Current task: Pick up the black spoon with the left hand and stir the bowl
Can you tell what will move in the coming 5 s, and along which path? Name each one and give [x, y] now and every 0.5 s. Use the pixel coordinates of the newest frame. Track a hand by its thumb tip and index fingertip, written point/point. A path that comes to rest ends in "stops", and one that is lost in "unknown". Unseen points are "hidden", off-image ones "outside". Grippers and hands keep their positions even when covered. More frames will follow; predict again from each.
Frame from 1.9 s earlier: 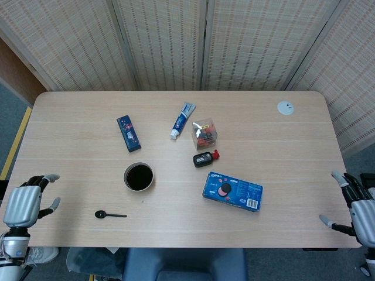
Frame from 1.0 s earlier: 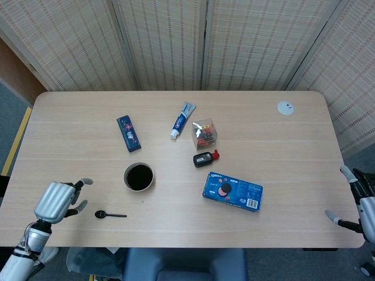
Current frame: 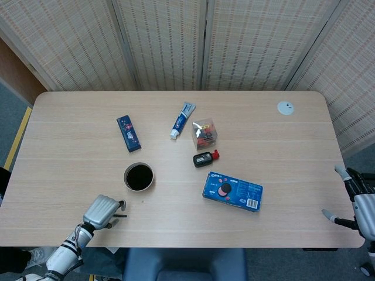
black spoon: [110, 215] [110, 215] [110, 215] [110, 215] [110, 215] [110, 214] [109, 211] [105, 201] [113, 188] [125, 178] [138, 174]
left hand: [118, 220]/[123, 210] [121, 219]/[125, 211] [120, 218]/[122, 212] [120, 218]/[121, 213] [120, 218]/[121, 214] [119, 218]/[121, 214] [118, 216]/[119, 212] [114, 204]/[115, 200] [124, 190]/[124, 186] [137, 178]/[136, 174] [149, 174]/[148, 169]
right hand: [322, 210]/[336, 167] [324, 210]/[338, 166] [325, 210]/[339, 166] [326, 210]/[342, 166] [327, 210]/[342, 166] [328, 210]/[343, 166] [329, 210]/[344, 166] [328, 210]/[344, 165] [329, 211]/[345, 166] [330, 212]/[347, 167] [332, 212]/[350, 168]

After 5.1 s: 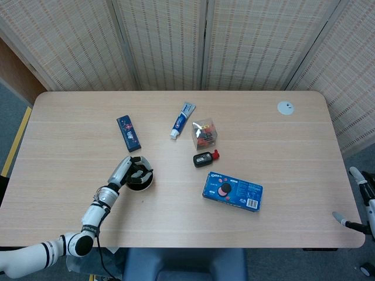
black spoon: [141, 174] [141, 174] [134, 177] [141, 181] [137, 177] [136, 179] [140, 177] [137, 180] [143, 179] [135, 175] [134, 182]
left hand: [150, 173]/[149, 169] [150, 174]/[149, 170] [144, 177]/[144, 173] [151, 182]/[151, 178] [148, 177]/[147, 173] [147, 179]/[146, 175] [150, 178]/[150, 174] [147, 181]/[147, 177] [153, 180]/[153, 176] [145, 176]/[145, 172] [145, 184]/[145, 180]
right hand: [333, 212]/[351, 168] [335, 213]/[353, 168] [333, 212]/[352, 167] [336, 212]/[355, 169] [336, 212]/[355, 169] [336, 212]/[355, 169] [338, 213]/[359, 169] [337, 214]/[357, 170] [339, 215]/[360, 171] [336, 214]/[356, 170] [336, 214]/[356, 170]

